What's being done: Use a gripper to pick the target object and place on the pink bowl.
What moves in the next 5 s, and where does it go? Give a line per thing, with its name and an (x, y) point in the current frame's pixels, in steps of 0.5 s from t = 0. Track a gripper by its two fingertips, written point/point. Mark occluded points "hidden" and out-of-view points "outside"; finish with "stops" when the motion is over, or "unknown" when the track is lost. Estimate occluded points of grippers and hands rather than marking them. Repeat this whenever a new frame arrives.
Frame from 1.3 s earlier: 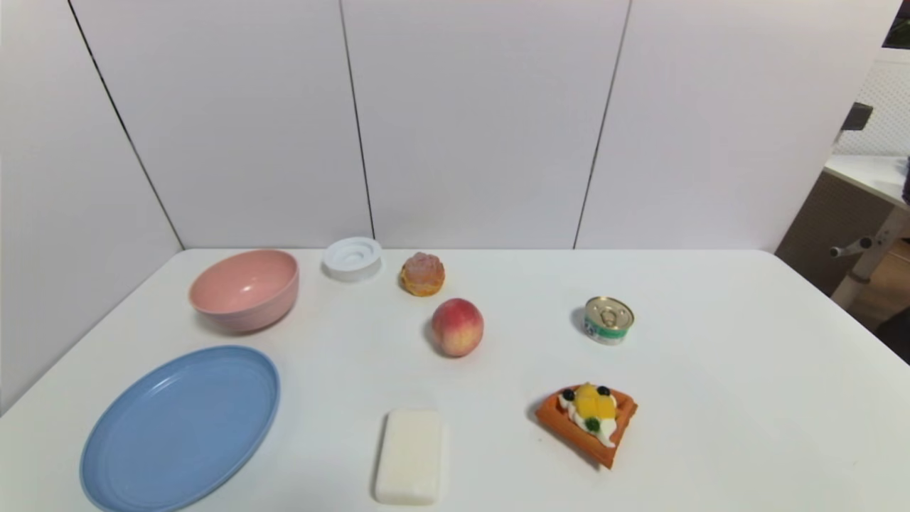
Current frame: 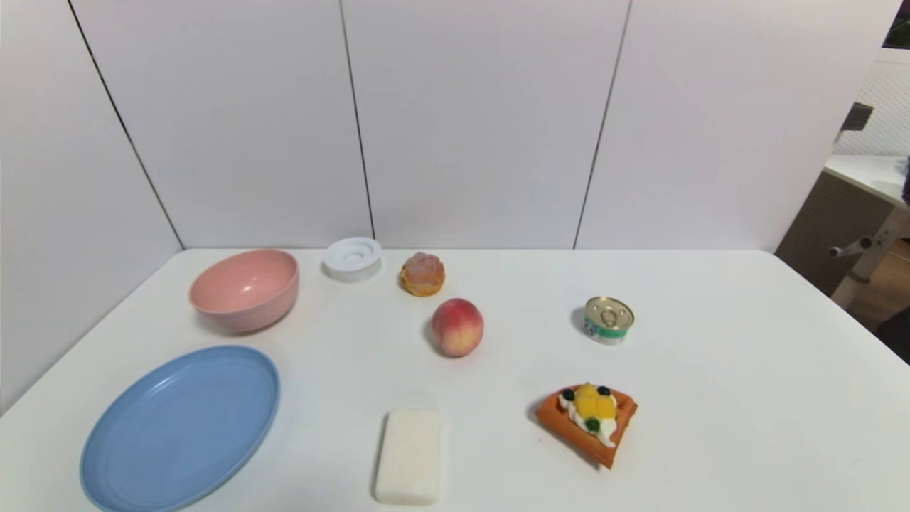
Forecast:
peach: (456, 327) (456, 327) (456, 327) (456, 327) (456, 327) (456, 327) (455, 326) (451, 319) (412, 260) (279, 228) (222, 246)
robot's left gripper: outside outside/(28, 374) (159, 142)/(243, 153) (384, 186)/(448, 212) (422, 259)/(473, 290) (432, 287)/(479, 319) (438, 295)/(483, 326) (446, 300)/(478, 323) (425, 251)/(461, 269) (263, 205)/(307, 212) (205, 244)/(251, 247)

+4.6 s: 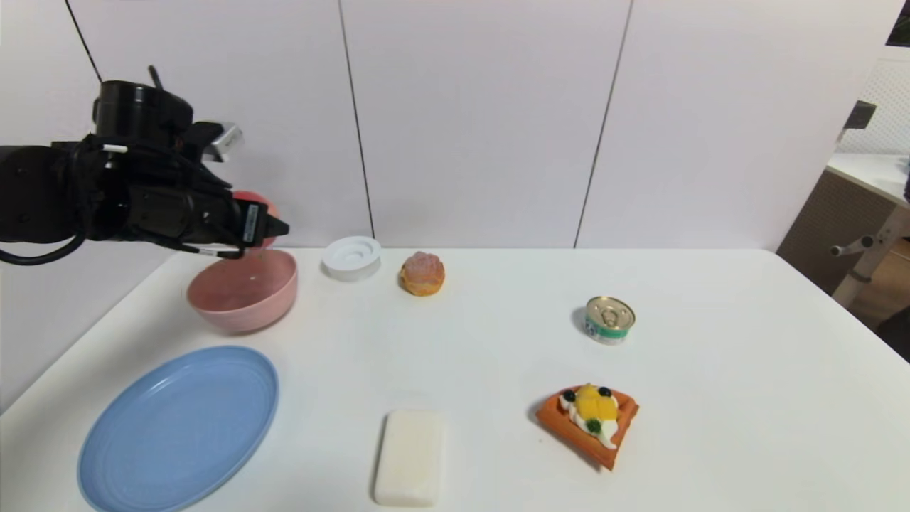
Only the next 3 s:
peach: (246, 223) (215, 251) (244, 284) (249, 292) (262, 293) stops
robot's left gripper: (237, 214)/(282, 219) (208, 245)/(253, 248) (213, 249)/(267, 253) (174, 186)/(241, 190) (59, 239)/(153, 246) (1, 464)/(106, 478) outside

